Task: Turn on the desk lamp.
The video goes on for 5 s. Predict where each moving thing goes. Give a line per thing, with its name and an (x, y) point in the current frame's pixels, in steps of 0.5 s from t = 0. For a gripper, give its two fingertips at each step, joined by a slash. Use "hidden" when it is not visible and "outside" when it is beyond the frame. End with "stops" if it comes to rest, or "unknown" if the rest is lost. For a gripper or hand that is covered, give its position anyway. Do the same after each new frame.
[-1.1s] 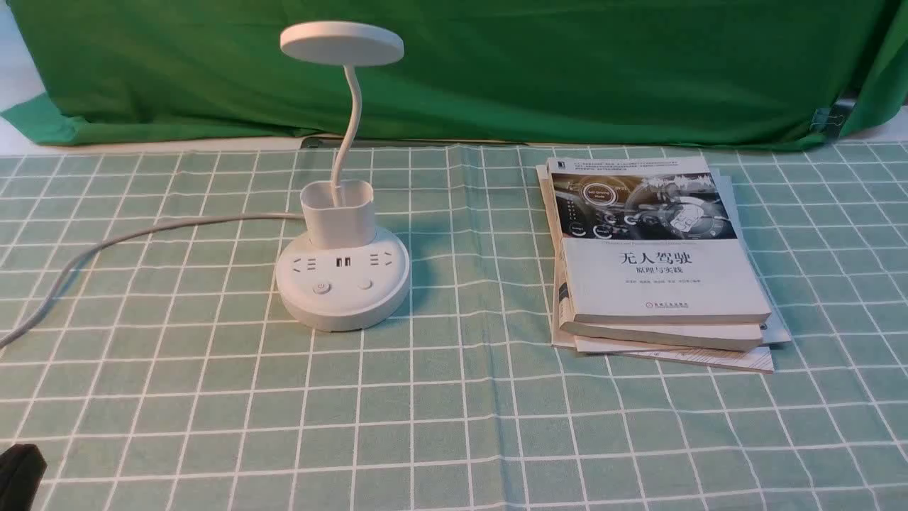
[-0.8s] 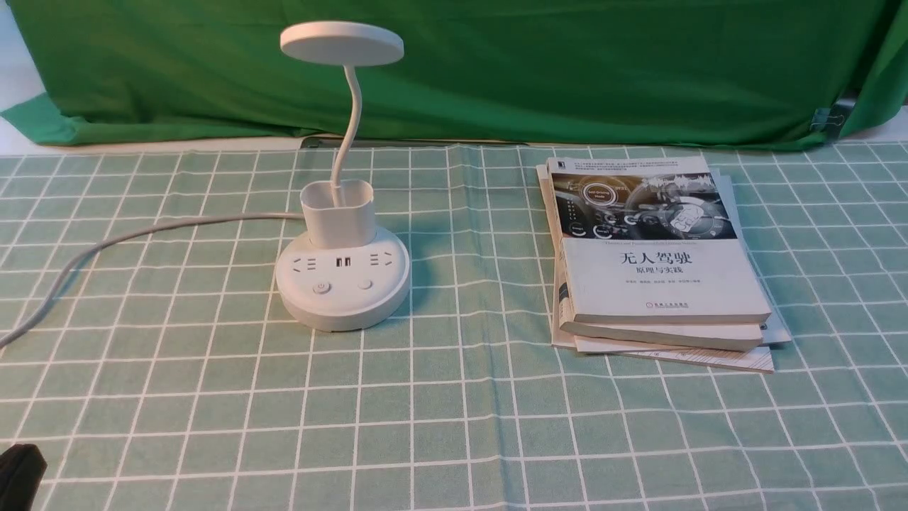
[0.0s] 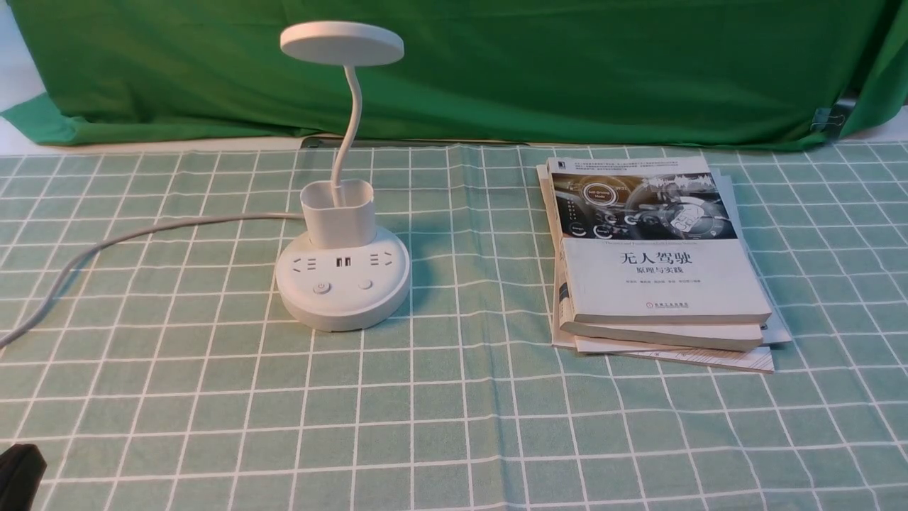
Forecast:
robot's left gripper: (12, 463)/(13, 463) outside outside outside (279, 273)/(279, 273) (350, 268)/(351, 268) (367, 263)/(367, 263) (372, 277)/(372, 277) (374, 273)/(375, 273) (374, 282)/(374, 282) (376, 254)/(376, 254)

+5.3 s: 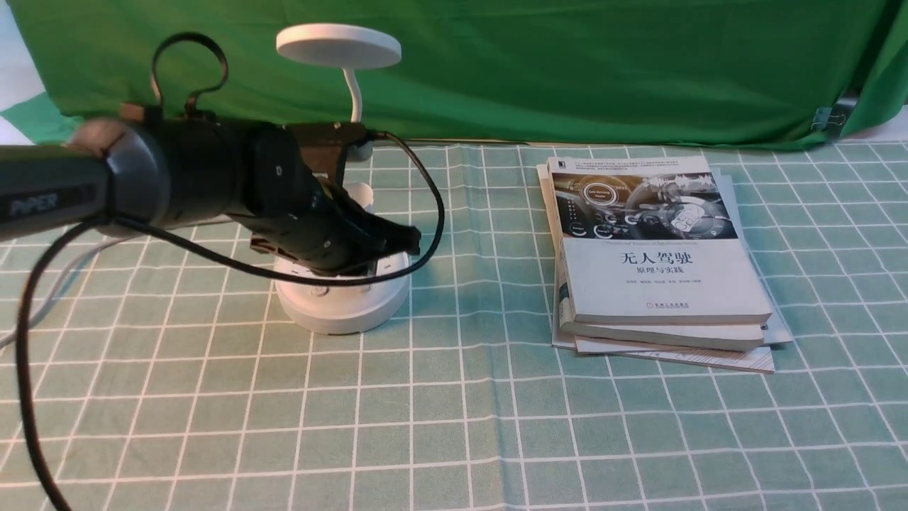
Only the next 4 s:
robot's left gripper: (374, 267)/(374, 267) (377, 280)/(378, 280) (330, 289)/(330, 289) (162, 348)/(163, 348) (39, 359)/(39, 359) outside outside outside outside

